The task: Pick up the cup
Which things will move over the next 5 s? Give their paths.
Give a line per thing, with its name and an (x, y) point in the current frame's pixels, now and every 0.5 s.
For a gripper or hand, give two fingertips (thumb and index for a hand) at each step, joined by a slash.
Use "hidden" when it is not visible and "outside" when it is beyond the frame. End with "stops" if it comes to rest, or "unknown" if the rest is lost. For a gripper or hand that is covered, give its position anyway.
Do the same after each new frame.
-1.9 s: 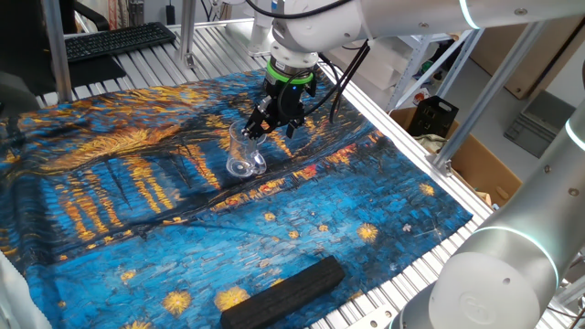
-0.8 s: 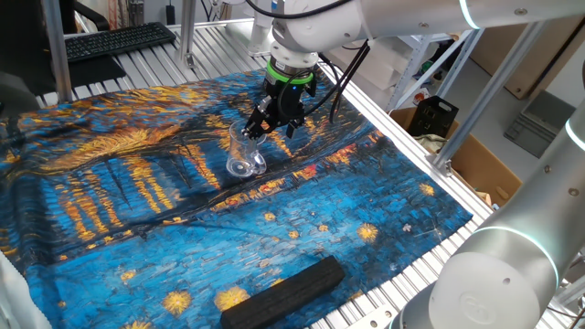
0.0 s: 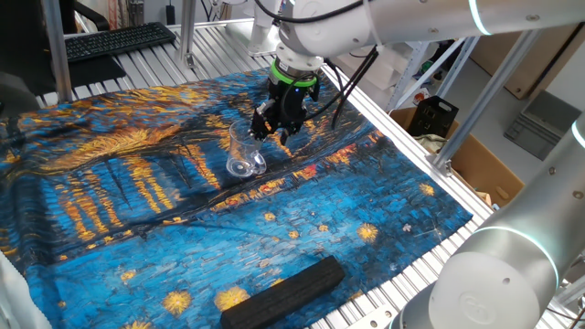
gripper: (255, 147)/(283, 142) (263, 147)/(273, 146) (268, 146)/(268, 146) (268, 146)/(268, 146) (267, 147)/(270, 146) (261, 147)/(276, 145) (252, 145)/(286, 140) stops

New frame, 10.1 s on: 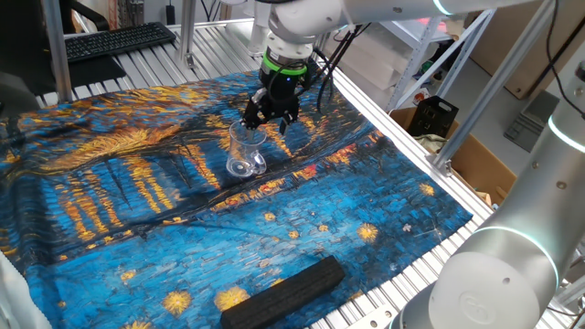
gripper: (250, 138)/(280, 133) (253, 140)/(279, 134) (260, 139)/(269, 137) (264, 138)/(264, 138) (264, 139)/(267, 139) (254, 132)/(268, 130) (241, 121)/(270, 117) (241, 114)/(262, 111) (239, 115)/(260, 111) (237, 120)/(261, 116) (230, 123)/(267, 116)

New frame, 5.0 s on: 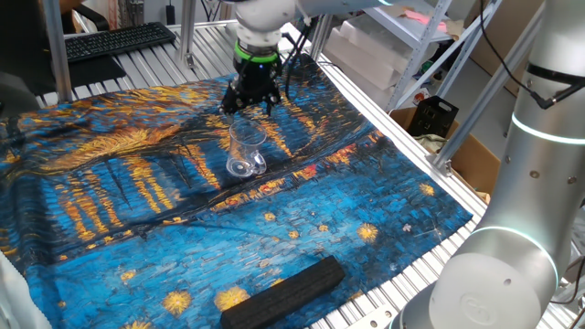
clear glass cup: (246, 150) (246, 150) (246, 150) (246, 150) (246, 150) (246, 150) (247, 150) (247, 150) (247, 150) (246, 138) (246, 112)
human hand: outside outside (79, 10)/(91, 3) (78, 11)/(90, 6) (76, 13)/(87, 11) (75, 15)/(85, 16) (74, 16)/(82, 21) (72, 18)/(80, 26) stops
gripper: (230, 125)/(267, 118) (229, 132)/(265, 127) (229, 136)/(265, 130) (229, 139)/(265, 133) (231, 141)/(264, 135) (231, 141)/(264, 135) (230, 141)/(263, 135) (230, 141)/(263, 135) (230, 140)/(263, 134) (229, 112)/(264, 107) (228, 101)/(264, 96)

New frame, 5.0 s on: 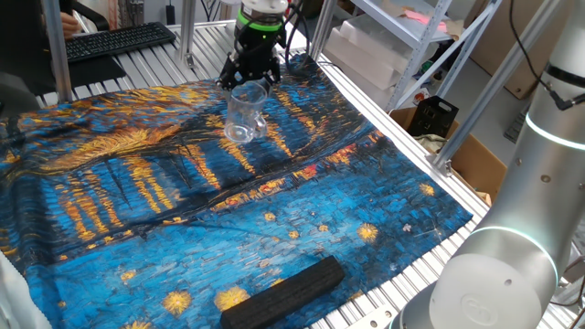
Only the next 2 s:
human hand: (72, 18)/(80, 26) (69, 20)/(80, 28) (94, 20)/(109, 27) (114, 16)/(133, 13) (122, 23)/(140, 18)

